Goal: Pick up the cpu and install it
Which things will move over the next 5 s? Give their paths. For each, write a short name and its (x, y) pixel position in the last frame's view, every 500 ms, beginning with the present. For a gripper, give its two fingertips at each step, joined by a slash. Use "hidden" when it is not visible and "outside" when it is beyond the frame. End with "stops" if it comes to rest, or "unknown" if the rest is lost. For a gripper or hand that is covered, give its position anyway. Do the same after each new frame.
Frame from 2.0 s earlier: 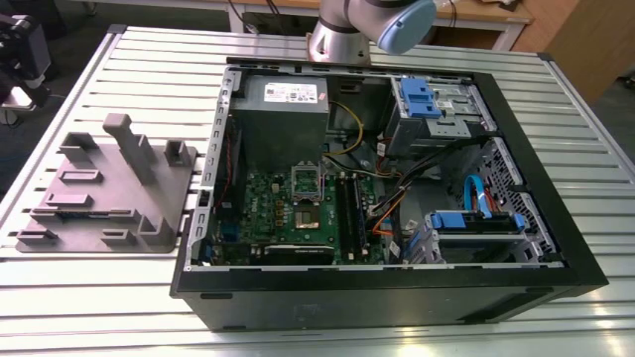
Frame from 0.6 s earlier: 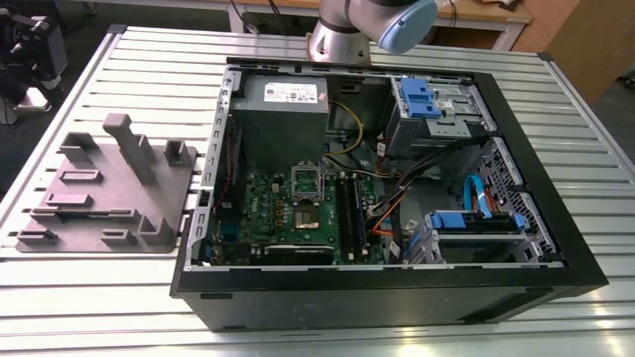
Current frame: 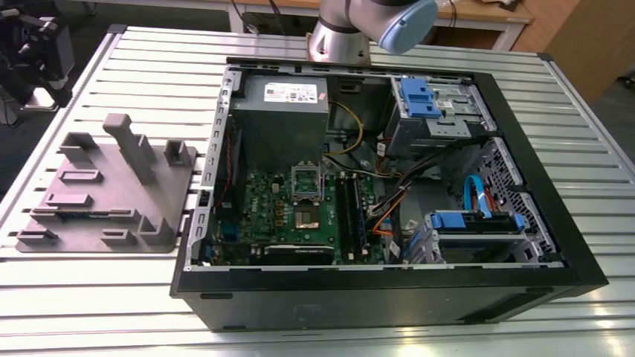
silver CPU chip: (39, 98) (44, 99) (50, 99) (59, 100) (66, 100) (68, 100) (70, 100) (73, 100) (77, 100) (83, 101) (90, 101)
gripper: (64, 114)/(32, 113) (70, 114)/(37, 113) (76, 114)/(43, 113) (84, 114)/(52, 114) (91, 114)/(59, 114) (93, 114)/(61, 114) (93, 114)/(61, 114) (96, 114)/(64, 114) (101, 114)/(69, 114) (107, 115)/(75, 114) (114, 115)/(82, 114)

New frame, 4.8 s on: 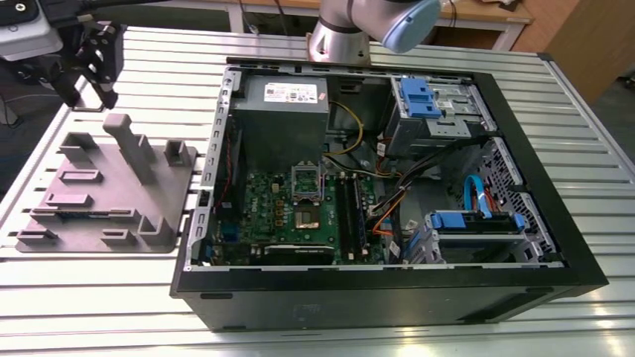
silver CPU chip: (87, 101) (95, 101) (102, 101) (109, 102) (116, 102) (122, 103) (131, 103) (140, 103) (151, 105) (160, 105) (166, 106)
gripper: (111, 115)/(79, 114) (118, 115)/(86, 114) (125, 115)/(93, 115) (131, 115)/(100, 115) (138, 116)/(107, 115) (144, 116)/(113, 115) (152, 116)/(120, 115) (161, 116)/(129, 116) (171, 117)/(140, 116) (183, 117)/(152, 116) (195, 117)/(165, 117)

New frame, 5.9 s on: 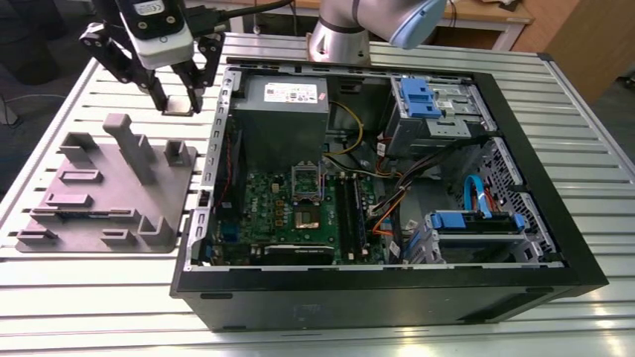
silver CPU chip: (178, 106) (177, 104) (177, 103) (177, 103) (181, 103) (187, 103) (195, 103) (205, 103) (216, 104) (228, 104) (240, 105)
gripper: (198, 117)/(167, 116) (197, 115)/(166, 114) (197, 114)/(166, 114) (197, 114)/(166, 113) (200, 114)/(169, 114) (206, 114)/(175, 114) (214, 115)/(183, 114) (223, 115)/(193, 114) (235, 115)/(204, 114) (247, 115)/(216, 114) (258, 116)/(228, 115)

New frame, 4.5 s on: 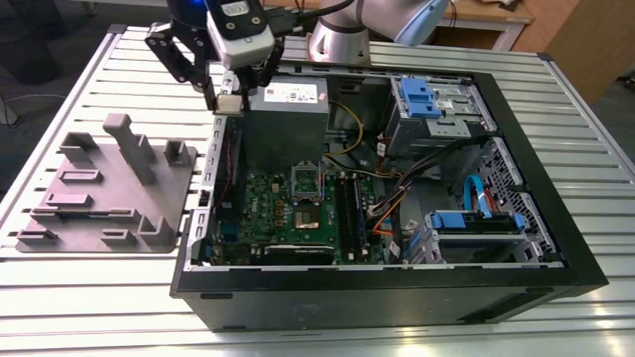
silver CPU chip: (228, 104) (240, 105) (252, 105) (260, 106) (267, 106) (275, 106) (282, 106) (289, 107) (294, 107) (297, 108) (300, 109)
gripper: (247, 115)/(216, 114) (258, 116)/(228, 115) (269, 116)/(239, 115) (277, 116)/(248, 115) (287, 116)/(257, 115) (293, 116)/(263, 115) (299, 117)/(269, 115) (306, 117)/(277, 116) (312, 117)/(282, 116) (318, 117)/(288, 116) (321, 117)/(292, 116)

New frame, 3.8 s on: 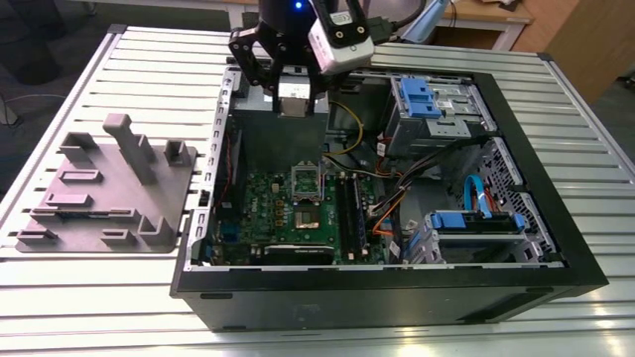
silver CPU chip: (293, 107) (296, 108) (299, 108) (302, 109) (304, 110) (306, 113) (306, 119) (305, 125) (305, 131) (305, 136) (305, 141)
gripper: (310, 117)/(280, 116) (315, 117)/(286, 116) (321, 117)/(292, 116) (322, 117)/(292, 116) (322, 119)/(293, 117) (322, 122)/(293, 121) (322, 128)/(293, 126) (321, 135)/(293, 133) (321, 141)/(293, 139) (321, 146)/(293, 145) (321, 150)/(293, 149)

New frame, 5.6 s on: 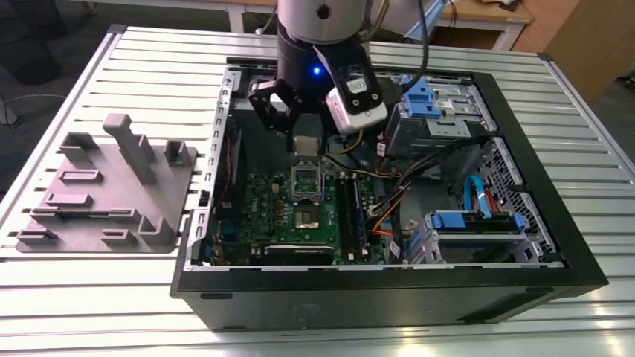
silver CPU chip: (306, 146) (306, 149) (306, 153) (306, 156) (306, 159) (306, 161) (307, 162) (308, 164) stops
gripper: (322, 156)/(294, 155) (322, 160)/(294, 159) (322, 163)/(295, 162) (322, 167)/(295, 166) (322, 169)/(295, 168) (322, 169)/(295, 169) (322, 170)/(296, 170) (323, 172)/(296, 172) stops

